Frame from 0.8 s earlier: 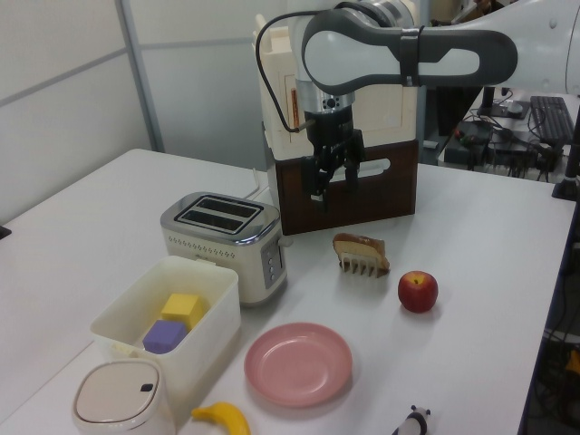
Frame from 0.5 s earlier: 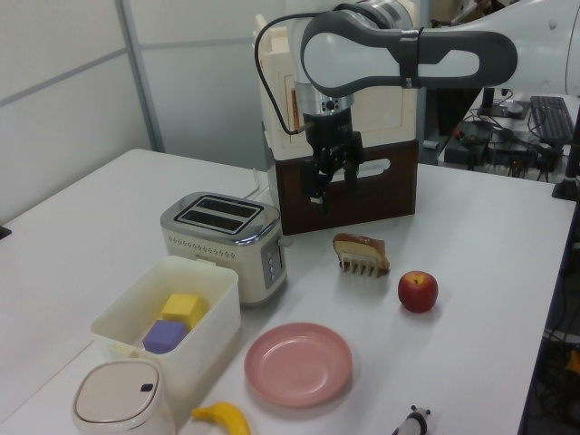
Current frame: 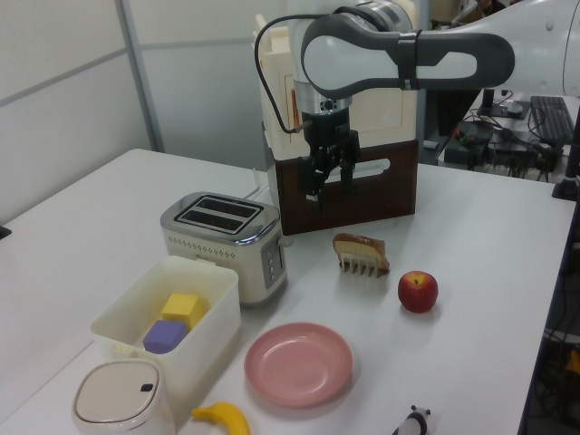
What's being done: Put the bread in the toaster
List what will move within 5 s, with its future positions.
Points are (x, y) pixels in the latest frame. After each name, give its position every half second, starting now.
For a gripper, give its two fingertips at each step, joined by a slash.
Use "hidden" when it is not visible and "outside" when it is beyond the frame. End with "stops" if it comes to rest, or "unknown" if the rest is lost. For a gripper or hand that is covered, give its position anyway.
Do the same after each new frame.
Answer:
slice of bread: (361, 254) (361, 254) (361, 254) (361, 254) (361, 254) (358, 246) (343, 206) (289, 158) (237, 168) (217, 188) (237, 193)
gripper: (347, 189)/(318, 210) (345, 187)/(318, 208) (345, 193)/(322, 215) (353, 205)/(337, 231) (357, 231)/(347, 259) (361, 233)/(360, 239) (347, 189)/(346, 193) (303, 142)/(301, 145) (250, 155)/(246, 156) (224, 182)/(221, 184) (251, 190)/(249, 192)

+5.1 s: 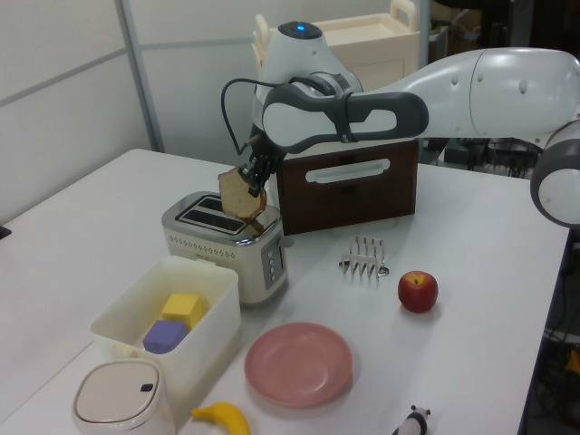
slice of bread: (242, 194) (240, 191) (232, 201) (231, 204) (231, 203) (230, 202) (230, 200) (234, 197) (237, 194) (235, 202) (235, 203)
gripper: (257, 192)/(254, 194) (258, 192)/(244, 199) (265, 186)/(235, 200) (261, 180)/(231, 193) (259, 180)/(231, 200) (250, 197)/(235, 210) (242, 197)/(238, 200) (247, 197)/(243, 199) (250, 193)/(244, 196) (263, 167)/(228, 176) (286, 173)/(250, 185)

